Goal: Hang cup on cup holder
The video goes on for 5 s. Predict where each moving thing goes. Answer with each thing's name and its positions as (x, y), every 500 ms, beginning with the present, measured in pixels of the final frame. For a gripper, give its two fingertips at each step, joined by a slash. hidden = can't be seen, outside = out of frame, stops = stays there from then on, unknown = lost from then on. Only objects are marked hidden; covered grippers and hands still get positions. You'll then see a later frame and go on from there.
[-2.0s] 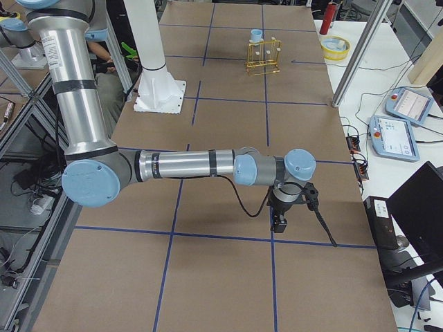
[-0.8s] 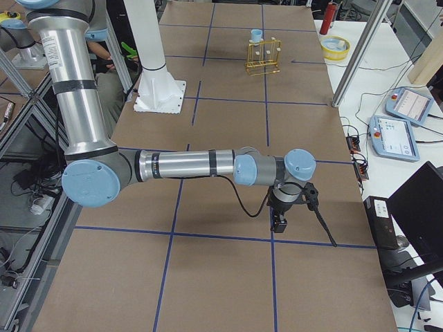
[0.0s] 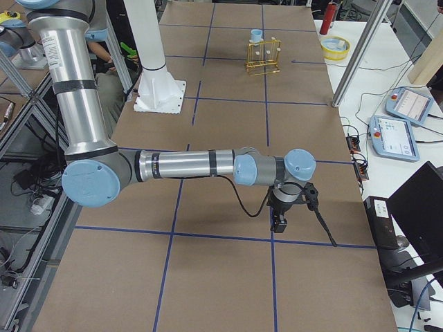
robot's left gripper: outside outside outside outside (265, 4)/(265, 9) (260, 8)/(262, 13) (257, 12)/(259, 17) (254, 17)/(256, 22) (250, 24)/(252, 30) (249, 31)/(251, 38) (249, 34)/(251, 41)

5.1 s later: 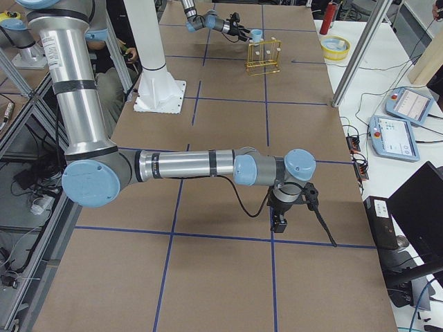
light blue cup: (257, 36) (257, 36) (257, 36) (257, 35) (258, 35) (258, 35) (259, 34) (258, 28) (258, 21) (258, 17) (258, 14)
robot's left gripper: (249, 34)/(251, 41) (250, 34)/(252, 41) (253, 36)/(255, 43) (255, 35)/(258, 42) (258, 36)/(261, 42) (258, 37)/(261, 43) (260, 37)/(262, 42) (260, 28)/(261, 34) (260, 19)/(260, 28) (262, 15)/(260, 26) (264, 9)/(261, 20)

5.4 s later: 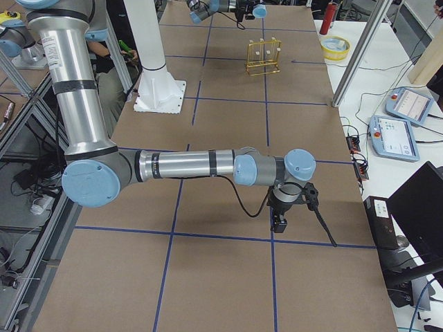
light blue cup: (258, 12) (256, 15) (255, 19) (253, 22) (250, 29) (249, 34) (250, 38) (250, 42) (252, 47) stops
robot's left gripper: (264, 6)/(261, 16) (262, 9)/(260, 16) (258, 16)/(256, 20) (256, 24)/(255, 26) (254, 31)/(252, 33) (254, 35)/(252, 37) (254, 39)/(252, 40) (254, 42)/(252, 42) (254, 43)/(252, 44) (253, 42)/(251, 44) (253, 38)/(251, 40)

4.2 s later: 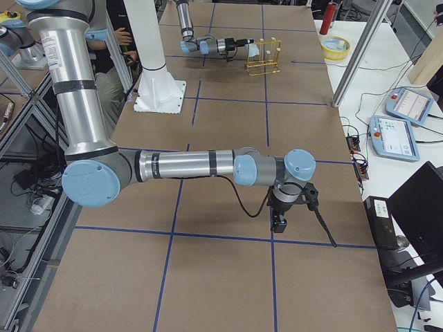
robot's left gripper: (253, 42)/(251, 44) (253, 41)/(251, 43) (252, 34)/(250, 37) (250, 24)/(249, 30) (249, 12)/(248, 25) (249, 16)/(246, 31) (250, 24)/(244, 37) (252, 22)/(244, 32) (250, 17)/(243, 25) (247, 8)/(243, 14) outside/(244, 2)

